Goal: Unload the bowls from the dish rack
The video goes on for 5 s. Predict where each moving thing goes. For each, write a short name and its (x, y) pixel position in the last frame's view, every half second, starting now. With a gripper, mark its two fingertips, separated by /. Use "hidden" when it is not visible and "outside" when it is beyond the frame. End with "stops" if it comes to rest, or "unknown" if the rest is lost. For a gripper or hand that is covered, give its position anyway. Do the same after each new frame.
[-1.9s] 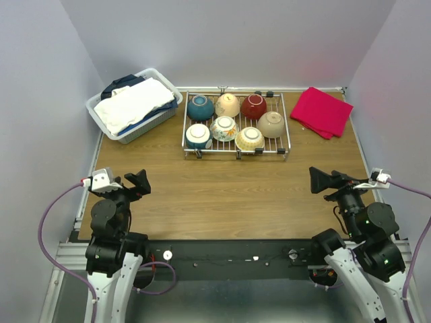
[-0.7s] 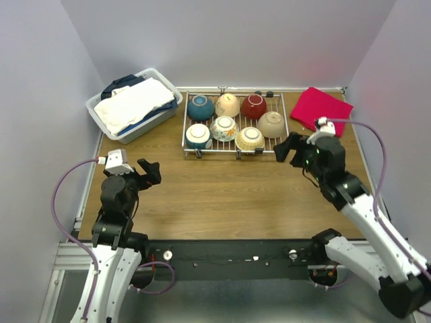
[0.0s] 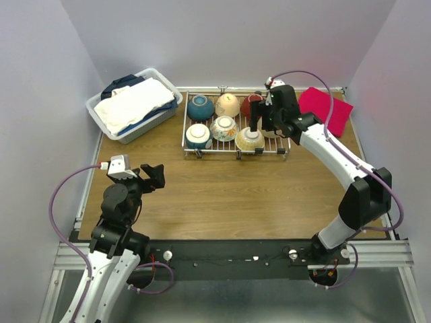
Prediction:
yellow patterned bowl: (250, 139) hidden (250, 139) (250, 139) (250, 139) (250, 139) (250, 138) (249, 136) (244, 133) (233, 133) (214, 143)
robot's left gripper: (139, 168)/(161, 164) (140, 171)/(162, 166) (139, 171)/(161, 166) (139, 172)/(161, 167) (139, 172)/(161, 167) (139, 172)/(161, 167) (139, 172)/(161, 167) (139, 172)/(161, 168) (148, 167)/(169, 164) (162, 156)/(181, 155) (177, 148)/(194, 147)
robot's right gripper: (250, 125)/(272, 122) (228, 141)/(248, 130) (232, 143)/(248, 130) (235, 143)/(250, 130) (234, 143)/(249, 129) (236, 142)/(250, 130) (236, 140)/(249, 130) (236, 136)/(250, 127) (230, 128)/(247, 122) (219, 129)/(236, 126) (210, 140)/(223, 138)

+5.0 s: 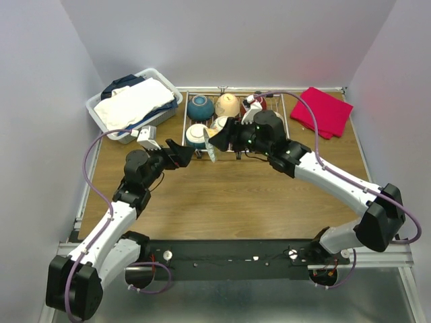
yellow patterned bowl: (214, 143) (201, 151) (198, 154) (198, 156) (194, 158) (194, 171) (202, 180) (203, 188) (200, 191) stops
robot's left gripper: (177, 148)/(194, 147) (186, 146)/(200, 146) (191, 153)/(200, 153) (195, 153)/(195, 153) (186, 157)/(186, 157) (185, 171)/(185, 171) (196, 182)/(196, 182) (191, 187)/(191, 187) (186, 196)/(192, 195) (175, 184)/(195, 182) (160, 172)/(182, 172)
robot's right gripper: (210, 140)/(223, 138) (203, 146)/(213, 145) (203, 148)/(210, 147) (206, 149)/(213, 150) (213, 148)/(223, 147) (226, 145)/(244, 142) (231, 146)/(251, 143) (232, 147)/(251, 143) (232, 148)/(251, 144) (228, 151)/(248, 143) (227, 145)/(243, 128)

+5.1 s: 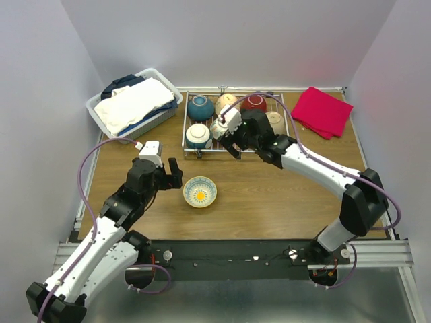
robot's left gripper: (158, 171)/(181, 172) (151, 169)/(174, 169) stops
robot's right gripper: (227, 144)/(241, 126) (226, 148)/(233, 127) (225, 145)/(230, 125) (226, 143)/(228, 123) (225, 142)/(228, 122) (226, 141)/(229, 125) (226, 141)/(233, 127) (225, 136)/(237, 126) (235, 118)/(244, 116) (229, 119)/(246, 118) (225, 116)/(240, 127)

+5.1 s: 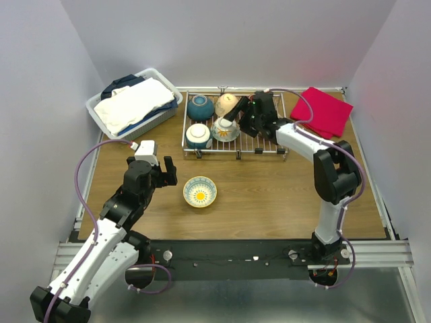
white floral bowl: (226, 129) (225, 129) (225, 129) (226, 129) (232, 129) (238, 124) (229, 126) (225, 137) (232, 147) (226, 148) (221, 150)
robot's left gripper: (151, 167)/(174, 167) (151, 167)/(174, 167) (151, 167)/(174, 167) (151, 167)/(174, 167) (151, 167)/(174, 167) (152, 167)/(175, 167) (153, 168)/(176, 168) (152, 167)/(175, 167) (161, 149)/(183, 144) (177, 133)/(197, 126) (191, 141)/(209, 132)
robot's right gripper: (225, 117)/(240, 128) (227, 123)/(239, 138) (226, 122)/(236, 137) (229, 124)/(237, 135) (234, 123)/(246, 132) (237, 120)/(252, 120) (225, 127)/(238, 115) (223, 145)/(231, 130) (229, 155)/(235, 143) (227, 152)/(232, 143) (216, 161)/(218, 151)

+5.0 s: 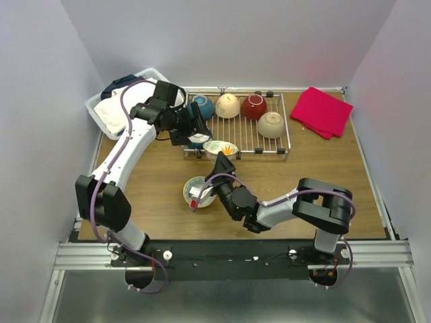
white floral bowl: (220, 150) (217, 154) (215, 157) (211, 145) (197, 141) (194, 166) (203, 183) (200, 187) (200, 190) stops
robot's left gripper: (192, 142)/(210, 134) (197, 157)/(209, 153) (204, 160)/(204, 160) (201, 143)/(201, 143) (182, 139)/(182, 139) (181, 165)/(181, 165) (192, 179)/(192, 179) (188, 184)/(188, 184) (183, 182)/(195, 180) (172, 176)/(192, 174) (155, 165)/(178, 167)
robot's right gripper: (215, 161)/(217, 152) (212, 166)/(211, 158) (209, 169)/(206, 162) (213, 167)/(214, 156) (221, 165)/(236, 149) (227, 159)/(248, 144) (236, 154)/(259, 146) (239, 158)/(262, 152) (239, 159)/(262, 153) (244, 144)/(267, 141) (254, 130)/(275, 119)

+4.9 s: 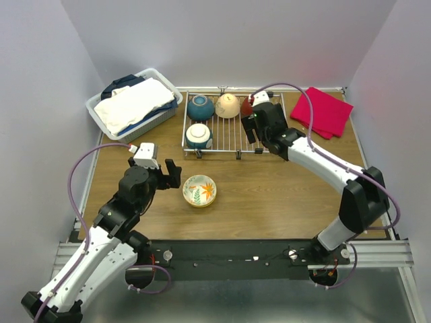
plain beige bowl: hidden (271, 124) (271, 124) (271, 124) (269, 124) (266, 122) (263, 116) hidden (227, 131) (216, 138) (210, 145)
robot's left gripper: (157, 166)/(180, 167) (151, 164)/(175, 167) (149, 164)/(173, 166) (149, 164)/(173, 167) (149, 164)/(173, 167) (148, 164)/(172, 167) (148, 164)/(172, 167) (151, 164)/(175, 166) (170, 157)/(192, 158) (189, 143)/(203, 140) (197, 146)/(207, 142)
robot's right gripper: (254, 131)/(276, 123) (257, 132)/(271, 116) (260, 134)/(271, 118) (261, 134)/(271, 118) (260, 133)/(269, 119) (255, 129)/(264, 117) (245, 118)/(259, 110) (231, 115)/(248, 111) (224, 126)/(239, 125) (219, 132)/(230, 133) (215, 140)/(223, 142)

